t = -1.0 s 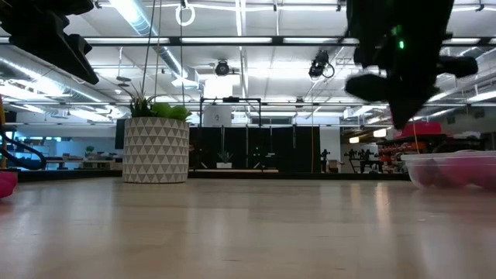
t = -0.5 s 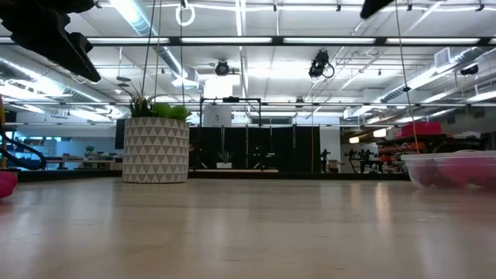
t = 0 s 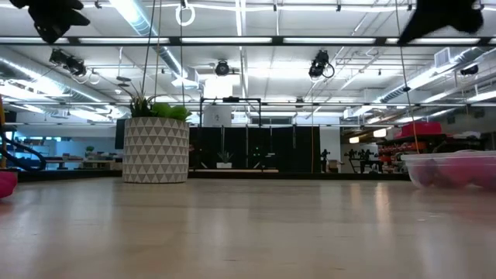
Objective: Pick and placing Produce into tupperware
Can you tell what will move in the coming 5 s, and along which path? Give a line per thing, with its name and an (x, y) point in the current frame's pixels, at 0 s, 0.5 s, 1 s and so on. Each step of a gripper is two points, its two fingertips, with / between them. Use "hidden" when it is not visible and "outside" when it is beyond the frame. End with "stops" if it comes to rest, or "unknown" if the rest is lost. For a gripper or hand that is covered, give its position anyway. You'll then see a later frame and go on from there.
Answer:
robot's left gripper: (89, 26)/(84, 11) (86, 11)/outside outside outside (75, 2)/outside outside (17, 19)/outside (13, 42)/outside stops
robot's right gripper: (394, 38)/(394, 39) (391, 50)/(390, 50) (390, 44)/(390, 44) (376, 69)/(376, 69) stops

